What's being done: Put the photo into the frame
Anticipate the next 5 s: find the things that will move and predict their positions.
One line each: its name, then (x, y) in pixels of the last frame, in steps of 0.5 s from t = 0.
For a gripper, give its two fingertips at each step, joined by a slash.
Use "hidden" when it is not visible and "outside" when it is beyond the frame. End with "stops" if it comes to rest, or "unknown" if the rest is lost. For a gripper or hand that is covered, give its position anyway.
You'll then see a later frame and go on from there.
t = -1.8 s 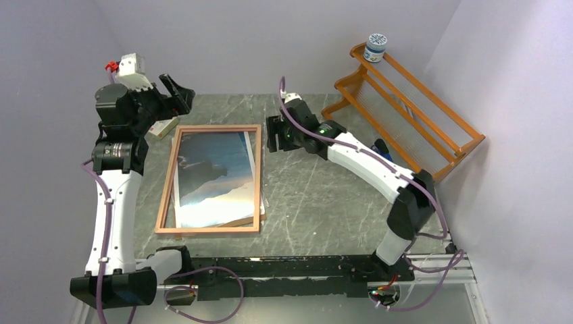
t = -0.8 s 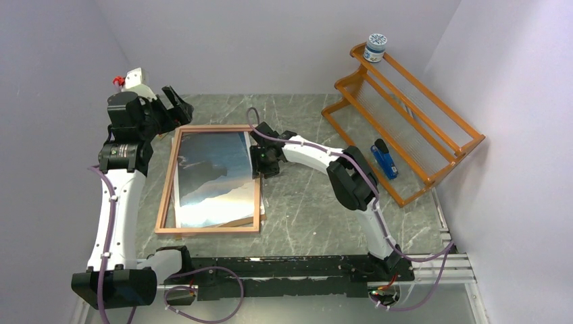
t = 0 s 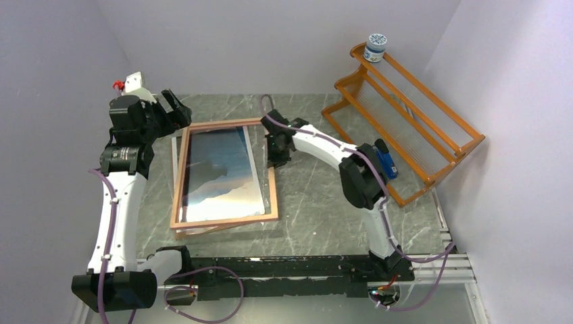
wooden picture frame: (226, 171) (266, 167) (293, 171) (297, 170) (298, 170) (300, 170) (302, 169) (304, 169) (300, 173) (294, 180) (295, 179)
robot's left gripper: (164, 119)/(189, 110) (169, 128)/(192, 118) (169, 135)/(191, 123) (178, 159)/(199, 148) (174, 174)/(192, 160) (180, 181)/(194, 166) (172, 187)/(189, 171) (165, 184)/(183, 168) (162, 177)/(180, 162) (162, 173)/(180, 157) (183, 178)/(193, 165)
robot's right gripper: (271, 167)/(274, 167) (312, 164)/(315, 164) (333, 160)/(336, 160) (336, 159)/(354, 155) (266, 160)/(277, 158) (237, 181)/(247, 180) (242, 176)/(262, 172) (246, 184)/(269, 181) (242, 191)/(263, 193) (239, 194)/(258, 197) (243, 186)/(261, 183)

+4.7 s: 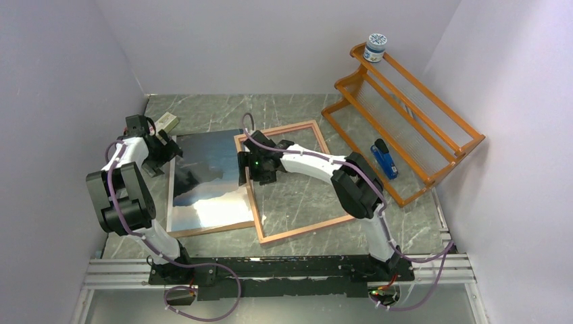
robot's left gripper: (164, 172)/(181, 157) (185, 183)/(194, 172) (181, 187)/(190, 176) (174, 180)/(189, 164) (185, 189)/(194, 178) (188, 196)/(196, 186) (188, 203)/(195, 195) stops
robot's right gripper: (241, 185)/(260, 184) (249, 186)/(263, 183) (257, 181)/(265, 180) (253, 173)/(269, 172) (243, 192)/(254, 191) (242, 211)/(259, 208) (241, 212)/(258, 211) (245, 210)/(257, 212) (246, 210)/(255, 213) (236, 202)/(244, 206) (231, 197)/(238, 201)

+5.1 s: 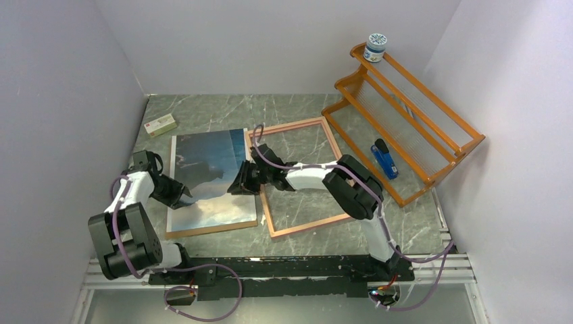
clear plastic sheet: (209, 177) (212, 167) (251, 161) (260, 163) (266, 166) (260, 162) (266, 160) (293, 147) (319, 142) stops
robot's left gripper: (186, 204)/(190, 197) (169, 178)/(183, 160) (188, 177)/(202, 160) (218, 182)/(230, 171) (221, 180)/(232, 171) (224, 178)/(233, 169) (223, 178)/(234, 168) (222, 172)/(235, 161) (248, 168)/(259, 160) (254, 168)/(258, 165) (253, 161)/(257, 160)
robot's right gripper: (229, 191)/(232, 192) (236, 177)/(236, 177) (283, 168)/(283, 168) (303, 177)/(307, 178) (296, 170)/(307, 174) (286, 162)/(297, 165) (292, 162)/(293, 162) (313, 148)/(313, 148) (335, 143)/(335, 143) stops

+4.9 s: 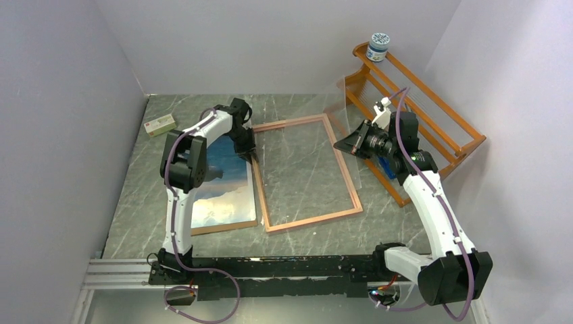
clear plastic sheet: (323, 141) (308, 143) (300, 147) (295, 154) (290, 166) (290, 171) stops
robot's left gripper: (254, 162)/(257, 161) (250, 158)/(253, 157) (248, 158)/(254, 155) (231, 153)/(240, 148) (219, 157)/(234, 147) (231, 162)/(245, 152) (239, 163)/(251, 154) (245, 163)/(256, 156) stops
robot's right gripper: (336, 144)/(336, 144) (324, 144)/(324, 144) (320, 151)/(320, 151) (314, 146)/(314, 146) (308, 159)/(308, 159) (315, 174)/(315, 174) (317, 173)/(317, 174) stops

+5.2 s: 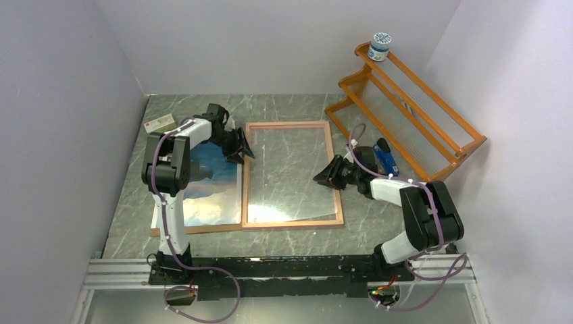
robot's left gripper: (245, 163)/(254, 157) (242, 162)/(255, 155) (238, 162)/(253, 155) (245, 170)/(257, 164) (247, 174)/(260, 168) (206, 155)/(224, 146) (189, 185)/(203, 172) (193, 203)/(206, 189) (187, 192)/(201, 177) (184, 191)/(199, 175) (178, 184)/(195, 167)
robot's right gripper: (314, 178)/(318, 181) (310, 172)/(325, 181) (324, 172)/(344, 181) (326, 174)/(346, 183) (322, 170)/(341, 179) (276, 165)/(293, 170) (231, 194)/(244, 195) (226, 206)/(245, 206) (225, 209)/(244, 207) (238, 211)/(242, 211) (245, 211)/(245, 211)

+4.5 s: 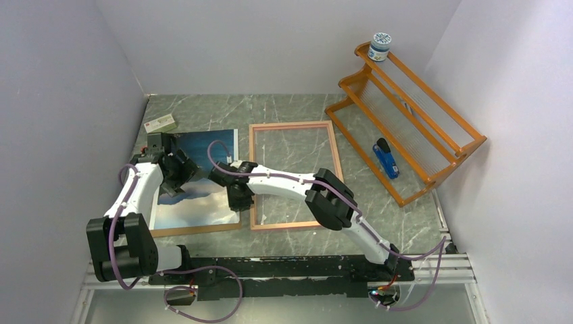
robot's left gripper: (184, 191)/(199, 175) (178, 183)/(195, 166) (162, 172)/(179, 156) (159, 176)/(176, 162) (174, 173)/(185, 157) (185, 174)/(194, 157) (202, 180)/(207, 163) (167, 176)/(184, 160) (161, 178)/(179, 164) stops
robot's right gripper: (239, 211)/(242, 211) (245, 211)/(246, 211) (237, 191)/(252, 191) (233, 184)/(244, 186) (231, 183)/(240, 185) (229, 181)/(237, 183) (228, 174)/(240, 176) (230, 175)/(242, 177) (233, 179)/(246, 180) stops

